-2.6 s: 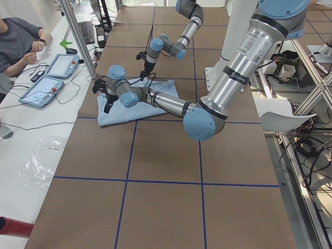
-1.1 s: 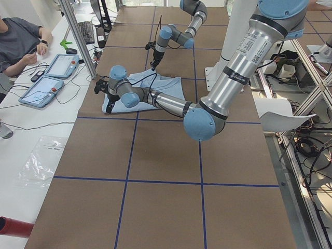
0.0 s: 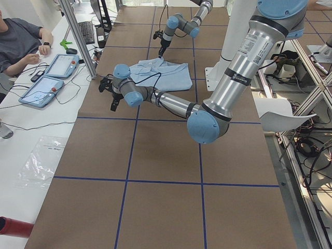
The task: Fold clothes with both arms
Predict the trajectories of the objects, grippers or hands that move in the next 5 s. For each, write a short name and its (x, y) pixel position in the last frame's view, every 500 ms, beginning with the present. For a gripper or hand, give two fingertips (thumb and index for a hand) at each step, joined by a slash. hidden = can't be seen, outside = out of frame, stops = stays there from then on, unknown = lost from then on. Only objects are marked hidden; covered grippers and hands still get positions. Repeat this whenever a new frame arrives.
robot's left gripper: (114, 110)/(119, 99) (117, 112)/(122, 101) (118, 113)/(123, 101) (118, 112)/(123, 101) (118, 112)/(123, 101) (119, 112)/(124, 101) (119, 112)/(124, 101) (119, 112)/(124, 101) (121, 110)/(126, 99) (142, 101)/(145, 90) (171, 92)/(171, 81)
robot's right gripper: (160, 58)/(161, 56) (158, 60)/(160, 53) (160, 73)/(161, 64) (160, 76)/(159, 67) (160, 77)/(158, 67) (160, 76)/(158, 66) (159, 71)/(156, 61) (158, 57)/(155, 48) (156, 52)/(153, 43) (158, 54)/(157, 47) (163, 50)/(163, 45)

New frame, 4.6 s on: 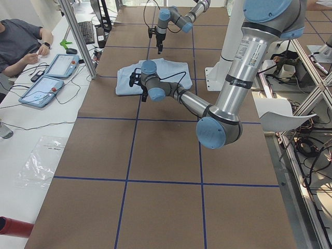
robot's left gripper: (145, 100)/(148, 88) (174, 92)/(174, 81) (188, 92)/(187, 82) (192, 90)/(190, 82) (191, 89)/(190, 83) (190, 90)/(189, 83) (190, 89)/(189, 84) (189, 85)/(189, 85) stops
robot's right gripper: (159, 54)/(158, 47) (164, 49)/(164, 45) (164, 49)/(164, 45) (164, 49)/(164, 45) (164, 49)/(165, 45) (164, 49)/(165, 45) (165, 49)/(165, 45) (165, 50)/(166, 46) (172, 54)/(177, 51) (181, 64)/(188, 61) (183, 68)/(191, 66)

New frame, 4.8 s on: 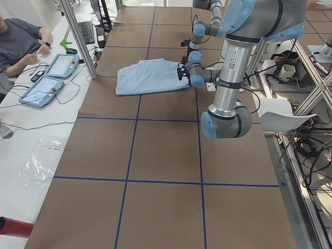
hand on the right: (37, 51)/(40, 54) (38, 51)/(40, 54) (38, 51)/(40, 54) (38, 52)/(40, 55) (39, 50)/(40, 53) (40, 48)/(40, 51) (41, 46)/(41, 48) (42, 49)/(43, 52) (44, 52)/(46, 55) stops
robot's left gripper: (189, 85)/(189, 85) (189, 85)/(189, 85) (189, 85)/(189, 85) (190, 85)/(189, 85) (190, 85)/(190, 84) (190, 84)/(190, 84) (191, 80)/(191, 80) (198, 69)/(198, 69) (188, 65)/(188, 65) (171, 67)/(171, 66) (157, 73)/(157, 73)
robot's right gripper: (183, 68)/(191, 65) (183, 69)/(190, 66) (182, 69)/(189, 67) (182, 70)/(189, 68) (182, 70)/(186, 70) (182, 70)/(183, 70) (184, 67)/(184, 67) (192, 57)/(193, 57) (189, 55)/(189, 55) (171, 53)/(172, 53) (153, 61)/(153, 61)

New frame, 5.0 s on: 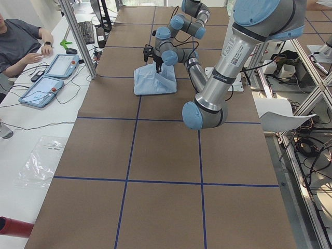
robot's left gripper: (157, 73)/(157, 73) (144, 79)/(144, 79) (137, 85)/(137, 85) (134, 86)/(134, 86) (133, 87)/(133, 86) (132, 88)/(133, 80) (139, 90)/(140, 80) (138, 92)/(139, 83) (128, 93)/(128, 84) (125, 89)/(126, 80) (133, 85)/(137, 76)
robot's right gripper: (153, 61)/(154, 61) (142, 69)/(143, 69) (141, 72)/(141, 72) (140, 71)/(140, 71) (139, 71)/(139, 71) (134, 69)/(138, 65) (133, 67)/(138, 61) (133, 66)/(138, 60) (133, 66)/(138, 60) (135, 65)/(139, 58) (141, 46)/(142, 39)

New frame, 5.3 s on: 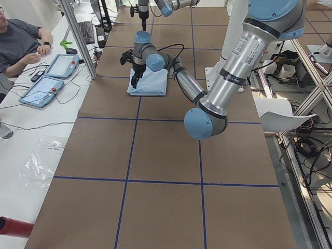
green-handled reacher tool: (66, 40) (66, 40) (66, 40) (66, 40) (66, 40) (66, 40) (66, 40) (65, 39) (63, 38) (61, 37) (56, 37)
hand on the left: (38, 53)/(41, 56) (38, 53)/(41, 56) (38, 53)/(41, 56) (38, 54)/(41, 56) (40, 55)/(43, 57) (43, 56)/(48, 58) (44, 57)/(50, 59) (44, 57)/(51, 59) (45, 56)/(51, 59) (45, 56)/(51, 59) (44, 54)/(49, 57)
hand on the right: (37, 51)/(40, 54) (37, 51)/(40, 54) (38, 51)/(41, 54) (39, 50)/(42, 54) (46, 48)/(49, 50) (57, 43)/(62, 45) (61, 41)/(67, 42) (61, 40)/(66, 41) (58, 38)/(64, 40) (56, 37)/(62, 39) (51, 34)/(56, 35)
robot's left gripper: (135, 88)/(140, 79) (132, 105)/(141, 96) (136, 131)/(145, 119) (143, 151)/(150, 137) (154, 166)/(160, 150) (160, 175)/(165, 157) stops
robot's right gripper: (145, 33)/(145, 27) (155, 17)/(152, 12) (168, 8)/(166, 3) (174, 6)/(172, 1) stops

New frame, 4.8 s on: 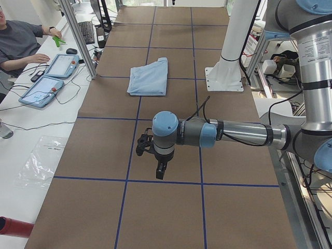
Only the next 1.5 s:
green-handled reacher tool: (59, 37) (48, 35) (38, 32) (27, 30)
hand on the left: (45, 56)/(50, 59) (41, 51)/(46, 54) (38, 46)/(42, 50) (35, 42)/(38, 46)
hand on the right: (54, 37)/(60, 39) (43, 27)/(45, 27) (31, 17)/(31, 16) (19, 7)/(16, 4)

